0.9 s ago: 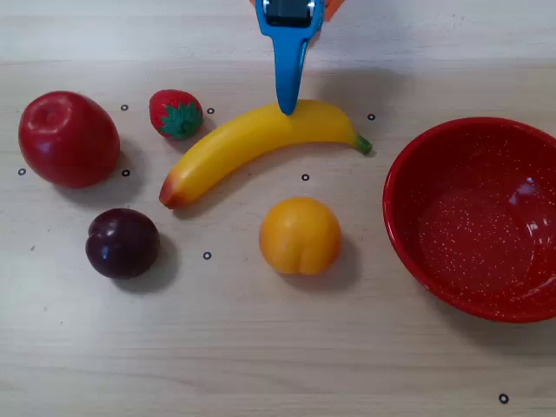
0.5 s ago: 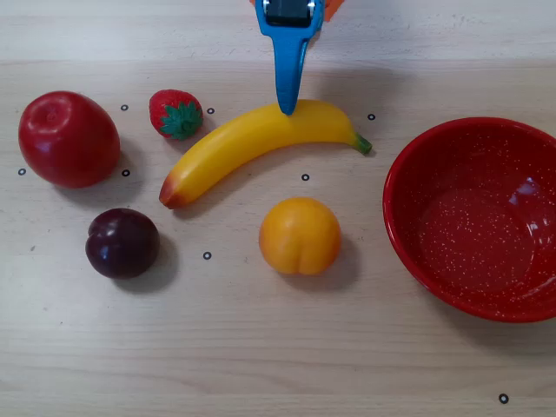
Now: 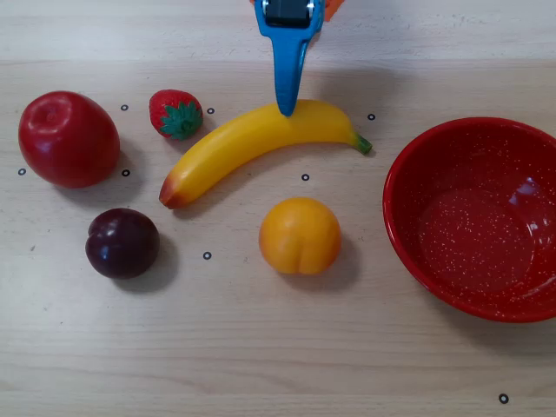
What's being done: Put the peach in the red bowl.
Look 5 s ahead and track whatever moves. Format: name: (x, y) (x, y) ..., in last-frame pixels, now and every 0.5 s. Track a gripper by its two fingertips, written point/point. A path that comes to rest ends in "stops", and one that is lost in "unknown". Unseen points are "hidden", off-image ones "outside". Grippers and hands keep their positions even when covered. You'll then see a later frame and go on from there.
blue robot gripper: (287, 115)/(288, 109) (289, 95)/(290, 89) (288, 126)/(291, 98) (292, 227)/(294, 156) (294, 299)/(297, 198) (295, 321)/(297, 207) (302, 321)/(303, 205) (297, 321)/(301, 202) (295, 312)/(301, 201) (294, 302)/(301, 200) (294, 292)/(301, 200)

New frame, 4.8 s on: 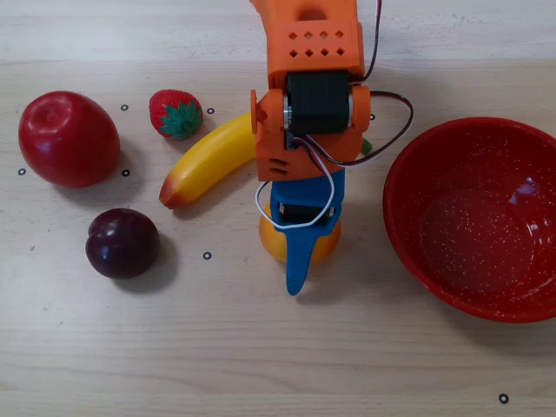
yellow-orange peach: (300, 227) (299, 228) (299, 230) (300, 182) (426, 114) (529, 112) (528, 156) (499, 183) (483, 197) (467, 211) (470, 211)
blue robot gripper: (294, 294)/(301, 200) (294, 289)/(301, 201) (294, 285)/(301, 202) (292, 240)/(300, 163) (445, 145)/(403, 98) (542, 130)/(488, 105) (554, 169)/(485, 142) (503, 165)/(435, 139) (416, 134)/(381, 117) (328, 102)/(326, 95) (320, 107)/(318, 100)

